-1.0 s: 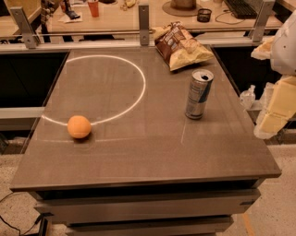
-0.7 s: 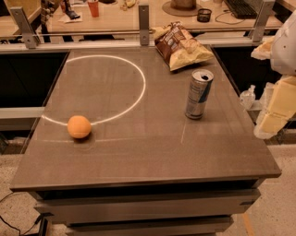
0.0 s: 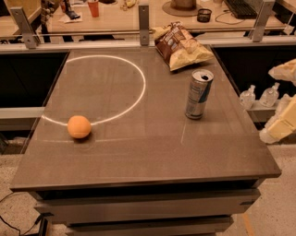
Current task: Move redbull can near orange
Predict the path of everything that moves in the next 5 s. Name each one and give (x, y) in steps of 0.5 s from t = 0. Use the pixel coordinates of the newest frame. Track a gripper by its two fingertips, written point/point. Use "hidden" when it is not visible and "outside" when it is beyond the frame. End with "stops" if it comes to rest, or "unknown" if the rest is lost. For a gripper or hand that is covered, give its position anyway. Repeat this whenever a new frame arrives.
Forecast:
white robot gripper with yellow fingers: (263, 137)/(271, 72) (261, 141)/(275, 83) (259, 145)/(279, 94) (247, 137)/(269, 86) (239, 136)/(262, 85) (219, 130)/(246, 83) (205, 124)/(234, 82) (194, 120)/(222, 80) (187, 120)/(212, 80) (182, 112)/(201, 84) (182, 104)/(194, 88)

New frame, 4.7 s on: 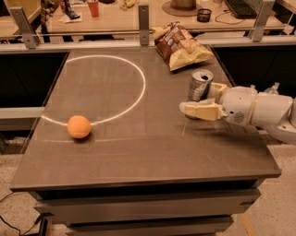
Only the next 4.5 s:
silver and blue Red Bull can: (199, 94) (196, 95) (195, 96) (191, 93) (179, 84) (161, 84) (144, 85) (128, 87) (116, 95) (109, 100)
white robot gripper with yellow fingers: (182, 107)/(197, 86) (183, 103)/(192, 89) (183, 102)/(191, 90) (179, 99)/(186, 87) (166, 90)/(174, 77) (149, 92)/(156, 78) (132, 93)/(139, 78) (117, 97)/(123, 81) (106, 105)/(111, 89) (99, 110)/(104, 94)

